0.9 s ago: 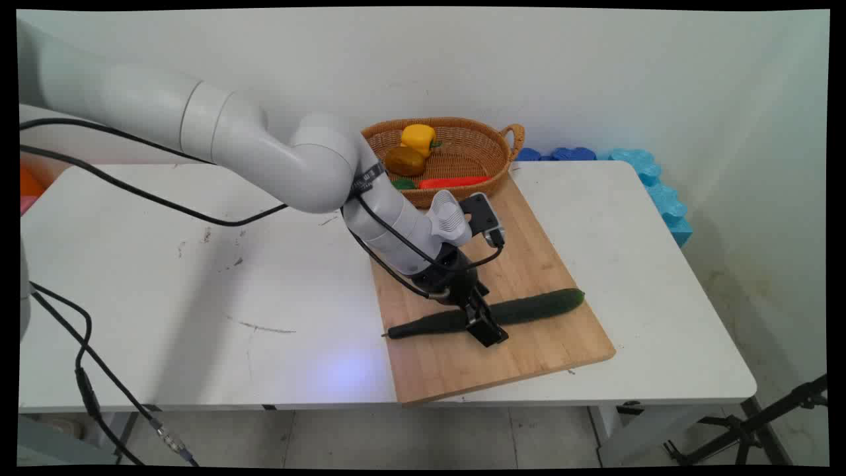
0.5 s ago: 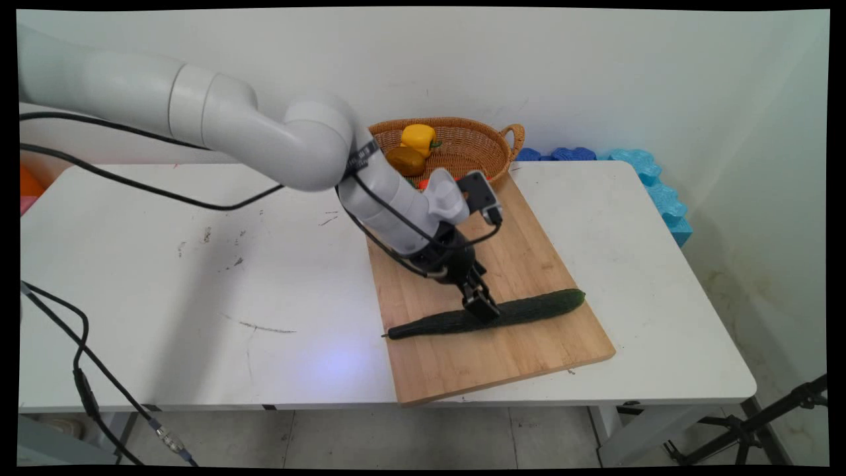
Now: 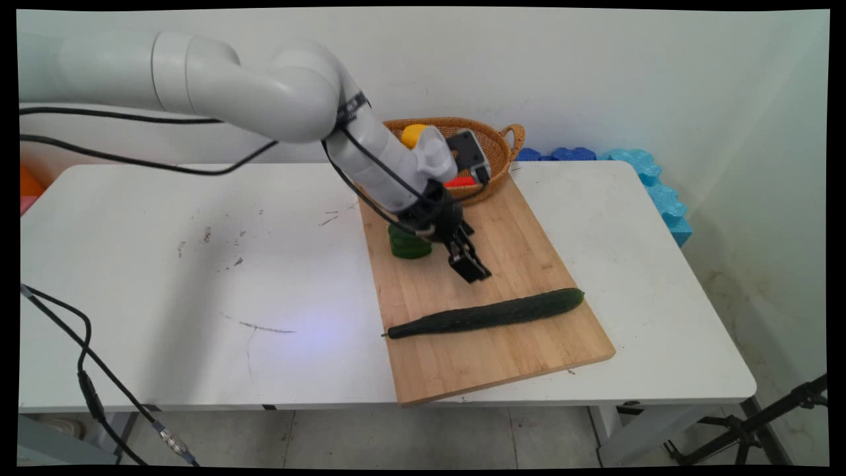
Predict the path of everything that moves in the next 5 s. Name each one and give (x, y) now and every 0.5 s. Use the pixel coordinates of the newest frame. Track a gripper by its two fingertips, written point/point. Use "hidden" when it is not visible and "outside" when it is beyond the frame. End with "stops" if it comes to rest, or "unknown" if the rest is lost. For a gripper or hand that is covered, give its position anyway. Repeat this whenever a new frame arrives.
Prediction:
brown potato: hidden hidden (404, 161) (404, 161) (404, 161) (404, 161) (404, 161) (404, 160) (407, 156) (425, 143) (450, 153)
black two-finger gripper: (478, 279)/(469, 259) (450, 236)/(446, 218) (422, 197)/(426, 185) (411, 173)/(416, 162) (411, 165)/(414, 153) (416, 166)/(417, 153) (419, 167)/(418, 154) (420, 167)/(420, 154) (425, 162)/(423, 150) (444, 152)/(442, 140) (470, 164)/(465, 150)

